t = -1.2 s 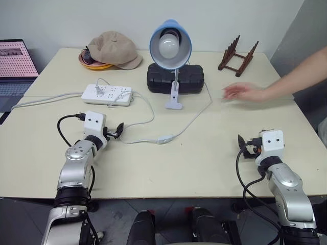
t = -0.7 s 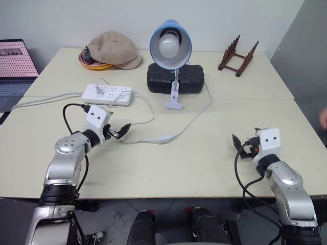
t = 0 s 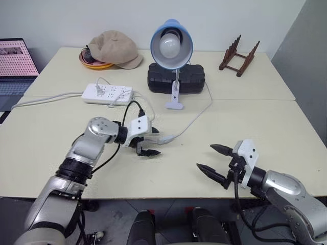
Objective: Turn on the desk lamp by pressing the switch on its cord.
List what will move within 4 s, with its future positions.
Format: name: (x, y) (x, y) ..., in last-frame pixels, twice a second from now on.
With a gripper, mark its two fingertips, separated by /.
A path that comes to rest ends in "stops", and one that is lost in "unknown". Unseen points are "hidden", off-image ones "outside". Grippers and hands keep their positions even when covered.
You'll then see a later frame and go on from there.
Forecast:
white inline cord switch: (165, 139) (166, 138) (170, 132) (183, 118) (190, 122) (194, 124) (194, 122) (188, 124) (180, 128)
left gripper: (161, 153)/(159, 132) (161, 147)/(160, 132) (167, 139)/(165, 133) (182, 126)/(180, 124) (189, 131)/(187, 129) (193, 134)/(192, 132) (194, 134)/(192, 132) (187, 134)/(185, 131) (178, 134)/(176, 130)
right gripper: (196, 163)/(210, 145) (197, 165)/(212, 148) (197, 158)/(211, 145) (192, 141)/(200, 140) (189, 129)/(195, 133) (188, 123)/(191, 128) (189, 124)/(191, 127) (198, 138)/(205, 134) (207, 159)/(223, 144)

